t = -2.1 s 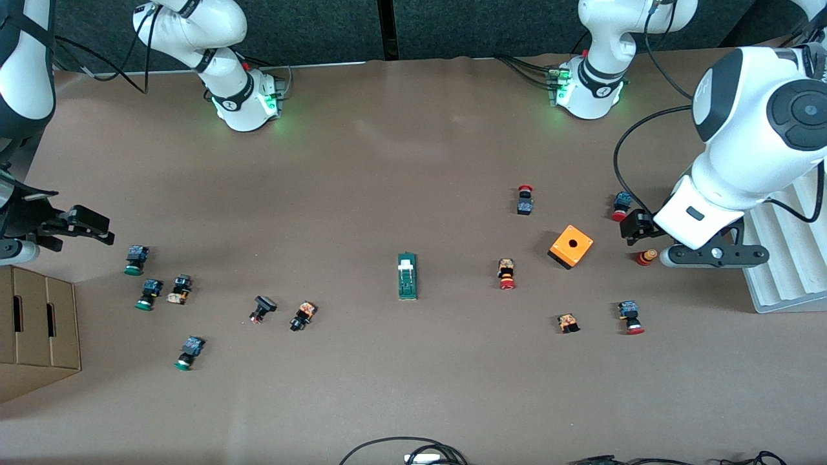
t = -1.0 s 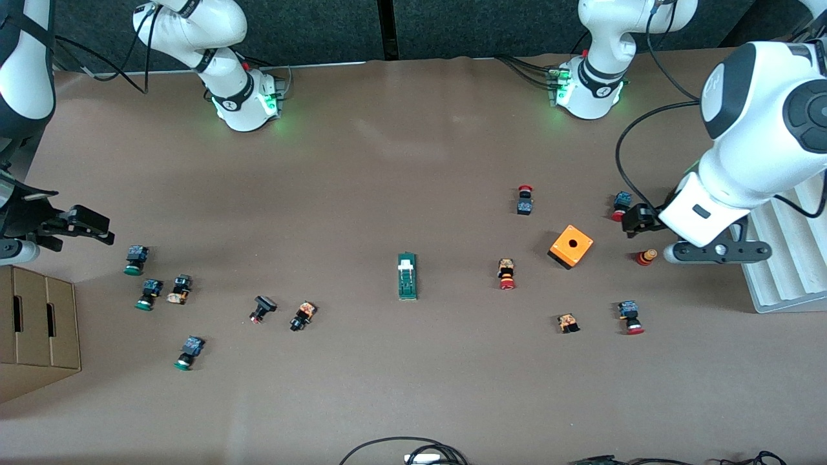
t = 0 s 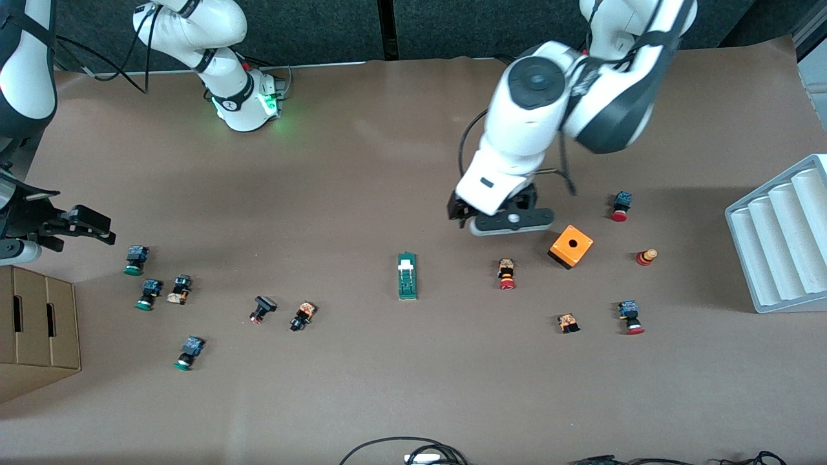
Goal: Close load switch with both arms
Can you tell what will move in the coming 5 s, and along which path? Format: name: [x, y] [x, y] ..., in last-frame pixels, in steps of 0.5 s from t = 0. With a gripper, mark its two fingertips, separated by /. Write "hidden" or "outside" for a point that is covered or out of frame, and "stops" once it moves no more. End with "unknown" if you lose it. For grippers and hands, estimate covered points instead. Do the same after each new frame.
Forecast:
robot's left gripper: [462, 226]/[507, 221] [412, 244]/[451, 235] [393, 251]/[427, 239] [388, 246]/[420, 240] [389, 251]/[420, 245] [398, 255]/[420, 251] stops
robot's right gripper: [64, 248]/[112, 241] [65, 247]/[113, 241] [65, 247]/[113, 240] [68, 247]/[116, 240] [80, 248]/[127, 241] [101, 253]/[147, 246] [178, 256]/[219, 259] [258, 260]/[295, 272] [355, 239]/[384, 261] [389, 245]/[407, 273] [399, 253]/[413, 280]

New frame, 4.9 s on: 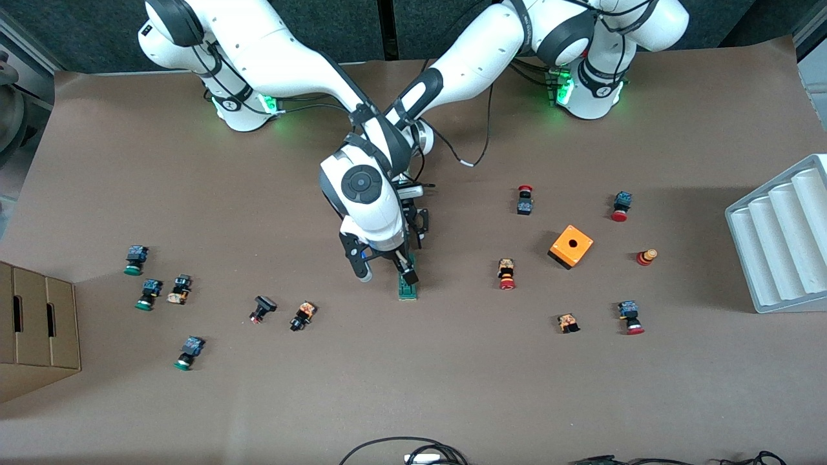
robot's right gripper: [397, 251]/[411, 279] [402, 257]/[414, 282] [408, 254]/[419, 275] [407, 254]/[417, 274] [406, 255]/[415, 274] [406, 259]/[415, 276] [407, 259]/[414, 273] [407, 259]/[414, 274] [407, 260]/[413, 275] [408, 262]/[414, 276] [408, 266]/[412, 279]

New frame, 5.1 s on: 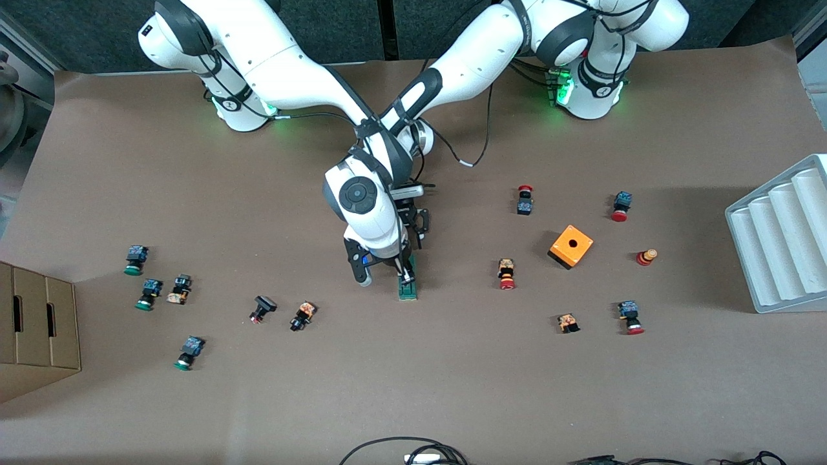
white load switch lever: [406, 274] [406, 278] [406, 283] [406, 286] [406, 290] stops
robot's right gripper: [408, 267]/[412, 279] [407, 270]/[411, 280] [406, 274]/[409, 283] [407, 276]/[410, 284] [407, 280]/[410, 288] [406, 283]/[409, 292] [403, 290]/[406, 301] [403, 292]/[406, 302] [404, 293]/[408, 304] [394, 288]/[402, 313] [340, 265]/[362, 295]

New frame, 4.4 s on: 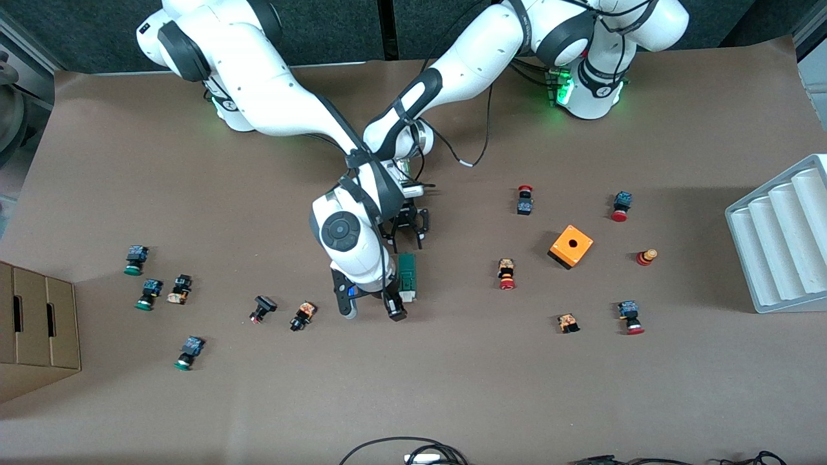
robot's left gripper: [398, 254]/[420, 251] [397, 254]/[421, 250] [392, 253]/[423, 247] [387, 244]/[418, 236] [397, 236]/[427, 234] [421, 227]/[453, 234] [462, 220]/[502, 233] [545, 220]/[594, 234] [594, 222]/[646, 232] [615, 224]/[669, 231] [650, 230]/[705, 234]
robot's right gripper: [397, 291]/[403, 313] [352, 269]/[372, 300] [252, 245]/[284, 267] [142, 230]/[181, 236] [93, 225]/[138, 224] [96, 226]/[140, 224] [93, 228]/[138, 225] [88, 228]/[134, 226] [88, 228]/[134, 226] [88, 228]/[134, 226] [67, 226]/[112, 228]

